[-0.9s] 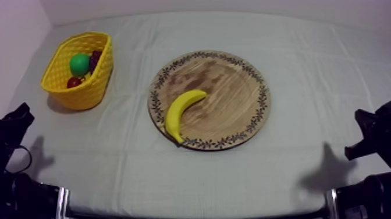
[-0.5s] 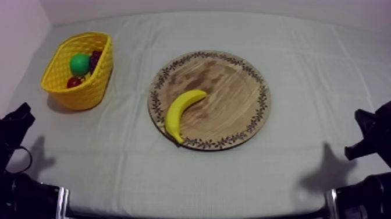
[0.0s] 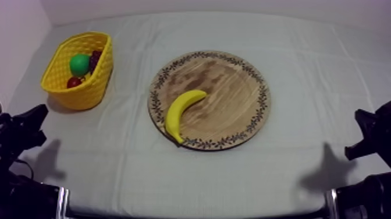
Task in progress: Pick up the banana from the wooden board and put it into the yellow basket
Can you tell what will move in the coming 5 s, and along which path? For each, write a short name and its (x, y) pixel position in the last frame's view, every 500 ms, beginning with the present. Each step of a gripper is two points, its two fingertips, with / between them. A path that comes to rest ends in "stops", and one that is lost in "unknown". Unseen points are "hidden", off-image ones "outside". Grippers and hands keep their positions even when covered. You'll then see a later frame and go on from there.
yellow banana: (180, 112) (180, 112) (180, 112) (180, 112) (180, 112) (180, 112) (180, 112) (180, 112) (180, 112) (180, 111) (183, 100)
robot's left gripper: (47, 111)/(47, 111) (55, 108)/(55, 108) (65, 71)/(65, 71) (113, 64)/(113, 64) (163, 90)/(171, 95) (149, 70)/(186, 85) (143, 85)/(183, 105) (156, 92)/(189, 115) (164, 96)/(194, 118) (169, 103)/(181, 111) (175, 92)/(186, 99)

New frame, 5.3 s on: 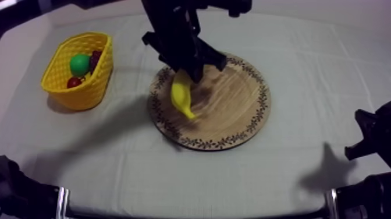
yellow banana: (188, 84) (165, 59) (106, 35) (70, 35) (68, 47) (76, 62) (82, 73) stops
small red fruit: (75, 84) (75, 84) (75, 84) (75, 84) (75, 84) (72, 86) (67, 91) stops
robot's left gripper: (180, 72)/(193, 79) (159, 52)/(172, 57) (102, 33)/(114, 33) (58, 34)/(69, 33) (62, 49)/(72, 48) (68, 62)/(87, 61) (53, 58)/(83, 54) (43, 50)/(60, 47) (40, 79)/(41, 79) (40, 117)/(40, 117) (30, 107)/(30, 107)

